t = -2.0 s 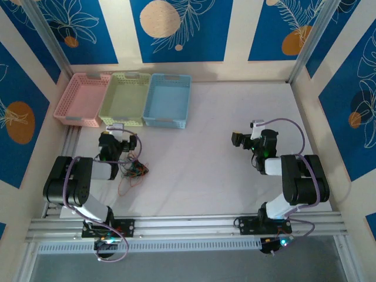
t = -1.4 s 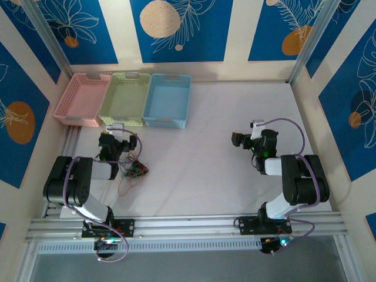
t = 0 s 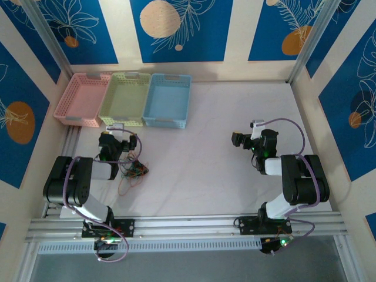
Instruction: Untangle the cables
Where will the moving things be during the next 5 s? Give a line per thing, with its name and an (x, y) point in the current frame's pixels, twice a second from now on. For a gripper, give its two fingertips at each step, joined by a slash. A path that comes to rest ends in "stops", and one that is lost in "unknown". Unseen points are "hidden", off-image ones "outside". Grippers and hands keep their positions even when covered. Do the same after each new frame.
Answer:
pink plastic basket: (83, 100) (83, 100) (83, 100) (83, 100) (83, 100) (90, 100) (111, 101) (133, 102) stops
green plastic basket: (125, 99) (125, 99) (125, 99) (125, 99) (125, 99) (132, 97) (154, 98) (176, 102) stops
blue plastic basket: (167, 100) (167, 100) (167, 100) (167, 100) (167, 100) (175, 100) (197, 101) (221, 109) stops
robot's left gripper: (113, 132)/(133, 133) (105, 127)/(128, 126) (92, 99)/(110, 92) (96, 93)/(111, 87) (100, 98)/(113, 94) (112, 102)/(113, 102) (140, 102)/(142, 102) (154, 106)/(161, 106) (147, 98)/(162, 96) (116, 119)/(133, 115) (111, 153)/(127, 148)
robot's right gripper: (236, 132)/(254, 131) (234, 128)/(253, 126) (234, 124)/(251, 128) (212, 142)/(228, 139) (211, 145)/(226, 141) (212, 146)/(225, 142) (212, 147)/(226, 142) (213, 146)/(227, 142) (213, 147)/(229, 142) (205, 150)/(217, 145) (158, 156)/(166, 153)

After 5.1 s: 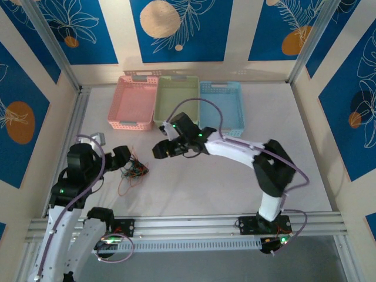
green cable: (130, 169) (130, 169) (135, 170) (140, 171) (149, 173) (170, 173) (170, 173) (170, 170) (170, 161) (162, 154) (148, 149)
orange cable: (133, 173) (133, 173) (139, 174) (146, 174) (156, 174) (178, 175) (179, 175) (181, 173) (188, 165) (196, 160) (202, 157)
black cable: (136, 168) (136, 168) (141, 168) (146, 169) (155, 169) (176, 168) (177, 168) (179, 166) (186, 161) (189, 157) (190, 155)
robot's left gripper: (112, 154)/(127, 148) (115, 156)/(130, 150) (116, 156)/(130, 150) (116, 156)/(130, 150) (119, 157)/(133, 151) (145, 165)/(156, 162) (165, 163)/(177, 166) (169, 163)/(174, 164) (158, 159)/(158, 159) (116, 148)/(116, 148) (90, 137)/(91, 137)
robot's right gripper: (154, 155)/(162, 153) (144, 159)/(151, 159) (143, 164)/(150, 165) (146, 164)/(146, 164) (170, 161)/(170, 161) (188, 161)/(188, 161) (188, 161)/(188, 161) (188, 161)/(188, 161) (196, 156)/(196, 156) (225, 153)/(225, 154) (236, 153)/(236, 153)

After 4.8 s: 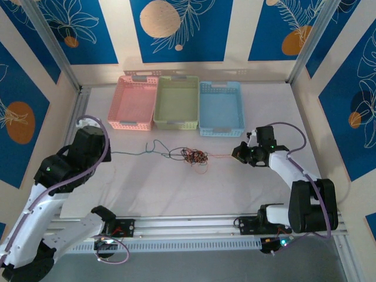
green cable: (152, 151) (143, 147) (154, 157) (159, 162) (162, 164) (163, 164) (164, 164) (165, 163) (164, 163) (163, 146) (165, 135)
orange cable: (201, 158) (203, 157) (201, 163) (199, 173) (198, 177) (199, 178) (199, 178) (199, 178) (198, 178) (185, 165) (191, 157)
black cable: (190, 156) (190, 155) (190, 163) (192, 171) (193, 173) (193, 173) (193, 174) (193, 174) (193, 174) (180, 157) (187, 151)
robot's left gripper: (97, 141)/(98, 141) (79, 132)/(80, 132) (114, 141)/(114, 141) (131, 149)/(132, 149) (133, 147)/(133, 147) (134, 145)/(134, 145) (136, 146)/(136, 146) (140, 144)/(141, 145) (141, 145)/(141, 145) (114, 145)/(115, 145) (110, 142)/(111, 142)
robot's right gripper: (233, 155)/(233, 155) (240, 153)/(241, 153) (237, 155)/(237, 155) (206, 149)/(217, 148) (178, 155)/(185, 146) (161, 151)/(165, 141) (166, 145)/(166, 135) (164, 151)/(160, 141) (162, 152)/(162, 151) (200, 126)/(200, 126) (215, 124)/(215, 124)

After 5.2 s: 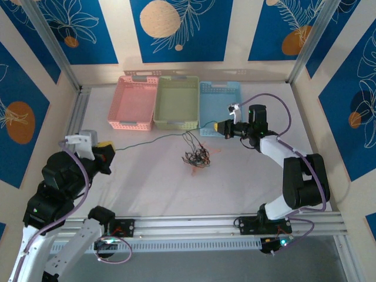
green cable: (166, 136) (160, 150) (150, 145) (144, 141) (144, 138) (143, 137) (140, 136) (143, 140) (146, 144) stops
orange cable: (201, 158) (189, 165) (188, 167) (184, 169) (174, 174) (172, 173) (174, 169) stops
black cable: (197, 155) (186, 164) (187, 167) (182, 171) (170, 175) (168, 172) (173, 162) (171, 160) (169, 158) stops
robot's left gripper: (112, 142)/(112, 142) (125, 128)/(125, 128) (120, 121)/(120, 121) (95, 113)/(96, 113) (107, 102)/(108, 102) (99, 97)/(100, 97) (100, 101)/(100, 101) (117, 119)/(117, 119) (118, 133)/(119, 134) (115, 131)/(115, 131) (114, 135)/(114, 135)
robot's right gripper: (215, 125)/(216, 125) (202, 131)/(212, 127) (179, 159)/(186, 151) (188, 145)/(197, 138) (175, 166)/(181, 158) (161, 165)/(165, 162) (180, 154)/(183, 153) (182, 156)/(188, 153) (166, 160)/(171, 149) (147, 147)/(149, 133) (149, 144)/(151, 135)

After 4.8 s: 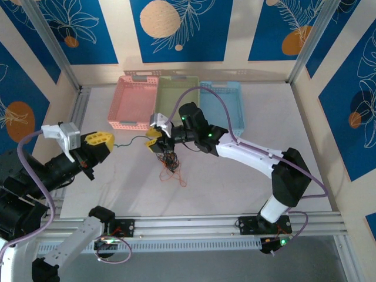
green cable: (146, 145) (146, 143) (154, 127) (157, 120) (160, 119) (193, 84) (210, 88) (208, 96) (178, 97) (140, 96) (136, 101)
robot's left gripper: (114, 133)/(114, 134) (115, 135)/(116, 135) (121, 145)/(121, 145) (131, 148)/(131, 148) (132, 146)/(133, 146) (123, 146)/(137, 146) (119, 152)/(134, 152) (114, 155)/(130, 155) (109, 156)/(126, 155) (104, 157)/(121, 156) (102, 157)/(120, 157)
robot's right gripper: (146, 144)/(147, 135) (150, 142)/(151, 137) (167, 109)/(167, 109) (173, 97)/(173, 97) (177, 97)/(177, 98) (216, 71)/(216, 71) (235, 82)/(235, 82) (234, 84)/(234, 84) (195, 83)/(195, 83) (162, 84)/(162, 84) (152, 86)/(153, 86)

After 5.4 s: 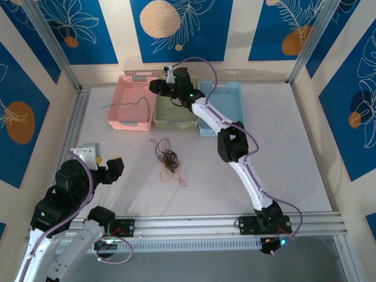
orange cable: (172, 167) (172, 167) (172, 167) (172, 167) (170, 169) (170, 171) (172, 170) (172, 170) (173, 167) (173, 156) (172, 148)
black cable: (167, 156) (167, 156) (167, 156) (167, 156) (170, 157) (172, 158) (176, 158) (177, 159) (179, 157) (197, 152) (211, 150)
robot's left gripper: (102, 157)/(120, 157) (101, 147)/(122, 146) (132, 154)/(147, 153) (139, 157)/(152, 155) (140, 157)/(152, 156) (147, 158)/(157, 156) (152, 163)/(162, 161) (157, 163)/(165, 161) (162, 163)/(163, 163) (123, 137)/(124, 137) (82, 129)/(83, 129)
robot's right gripper: (149, 85)/(155, 86) (154, 92)/(159, 92) (173, 118)/(179, 116) (170, 152)/(176, 149) (170, 148)/(170, 148) (179, 143)/(179, 143) (183, 148)/(183, 148) (183, 149)/(183, 149) (183, 149)/(183, 149) (212, 138)/(212, 138) (226, 145)/(226, 145)

